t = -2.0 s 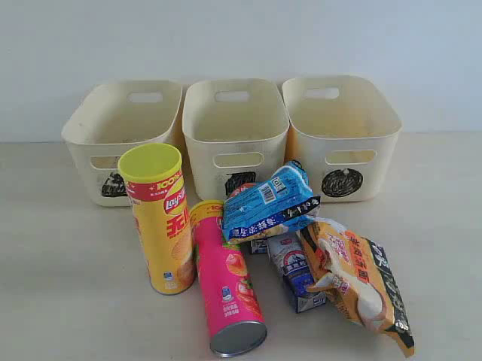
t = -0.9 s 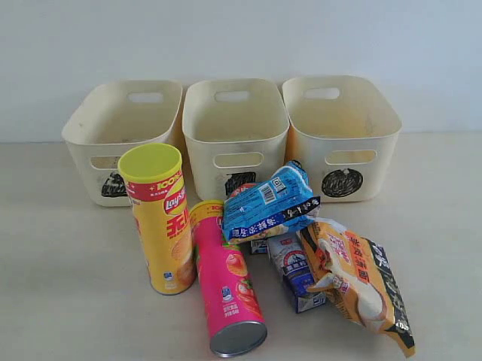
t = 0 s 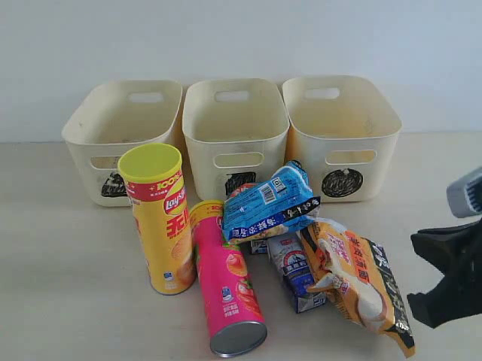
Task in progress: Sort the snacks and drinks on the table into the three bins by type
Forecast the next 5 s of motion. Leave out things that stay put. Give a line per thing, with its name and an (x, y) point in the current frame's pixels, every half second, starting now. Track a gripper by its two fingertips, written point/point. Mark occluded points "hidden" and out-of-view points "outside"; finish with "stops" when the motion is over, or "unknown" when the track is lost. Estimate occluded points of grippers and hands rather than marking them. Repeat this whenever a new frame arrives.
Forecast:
orange noodle bag: (356, 278) (356, 278) (356, 278) (356, 278) (356, 278) (356, 278) (355, 274) (352, 269) (363, 269) (396, 264) (414, 224)
robot's right gripper: (416, 240)/(416, 240) (385, 291)/(385, 291) (369, 317)/(369, 317) (336, 337)/(394, 263) (334, 337)/(393, 264) (346, 339)/(401, 272) (343, 321)/(377, 270) (333, 299)/(347, 276) (350, 300)/(362, 275) (405, 279)/(419, 254) (396, 236)/(417, 212)

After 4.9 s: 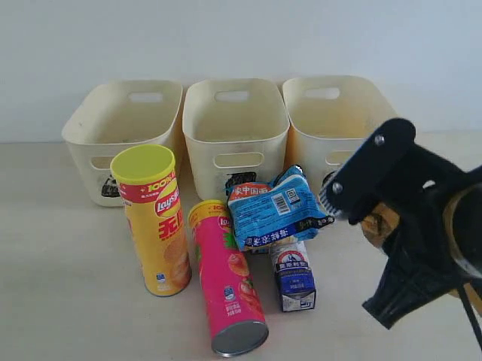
orange noodle bag: (418, 242) (390, 110) (354, 98) (318, 143) stops
blue noodle bag: (276, 211) (276, 211) (276, 211) (276, 211) (276, 211) (276, 211) (276, 211) (276, 211) (276, 211) (268, 210) (262, 205)
pink chip can: (227, 278) (226, 278) (225, 278) (225, 278) (225, 278) (225, 278) (225, 278) (225, 278) (225, 278) (220, 278) (215, 280)
robot's right gripper: (402, 246)/(423, 222) (403, 105)/(428, 91) (334, 91)/(350, 85) (314, 92)/(353, 79) (356, 70)/(366, 68) (378, 98)/(378, 98) (365, 176)/(365, 176) (320, 187)/(364, 202) (284, 206)/(324, 222) (261, 216)/(293, 226) (282, 218)/(283, 218)

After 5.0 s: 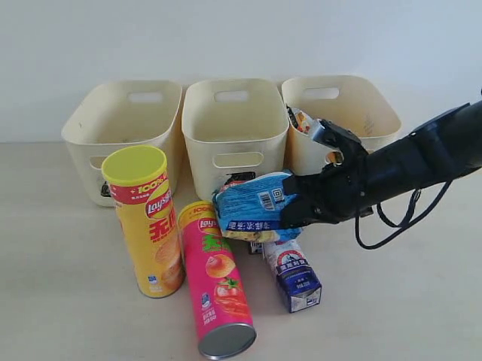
blue noodle bag: (261, 207) (267, 174) (300, 110) (333, 77) (349, 107) (359, 125) stops
pink chip can: (215, 280) (227, 278) (237, 275) stops
robot's right gripper: (281, 219)/(282, 219) (291, 182)/(291, 182) (326, 121)/(326, 121) (352, 86)/(353, 86) (367, 83)/(384, 78) (359, 74)/(397, 62) (415, 86)/(415, 86) outside outside outside outside

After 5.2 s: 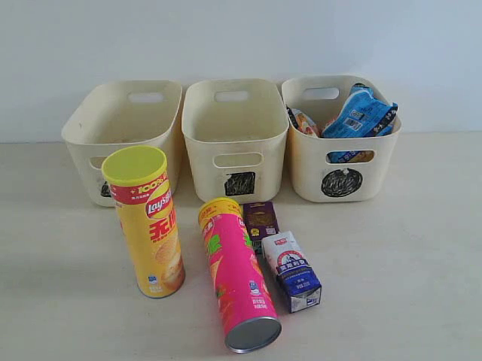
robot's left gripper: outside outside outside outside outside outside outside (56, 78)/(59, 79) (80, 151)/(80, 154) (79, 132)/(89, 194) (110, 177)/(116, 234)

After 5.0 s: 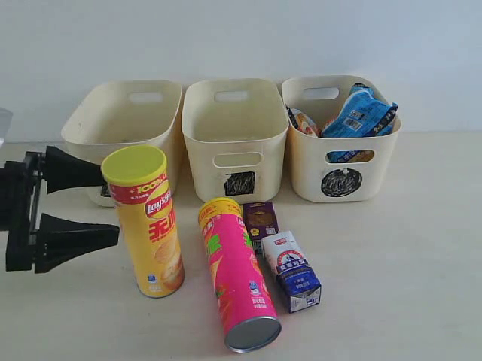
yellow chip can: (146, 220) (147, 218) (146, 214) (144, 209) (130, 157) (117, 104) (103, 52) (111, 85) (119, 112) (124, 132) (121, 132)
robot's left gripper: (110, 177)/(116, 234) (131, 176)/(148, 231) (152, 181)/(175, 230) (155, 187)/(170, 218) (104, 78)/(129, 87) (62, 28)/(97, 24) (89, 26)/(122, 22) (101, 69)/(135, 72) (100, 85)/(145, 89) (75, 3)/(116, 6) outside

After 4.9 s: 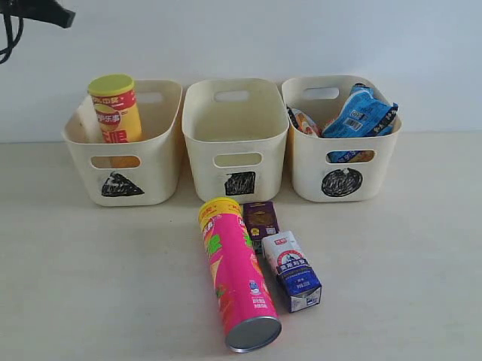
pink chip can: (237, 275) (237, 275) (237, 275) (237, 275) (237, 275) (237, 275) (234, 275) (215, 276) (195, 257) (179, 232) (148, 150)
robot's left gripper: outside outside (42, 109)/(46, 111) (151, 186)/(154, 188) (187, 226)/(243, 252) (205, 238)/(269, 256) (196, 234)/(253, 248) (196, 252)/(249, 266) (194, 256)/(236, 270) (183, 226)/(224, 240) (142, 126)/(190, 137)

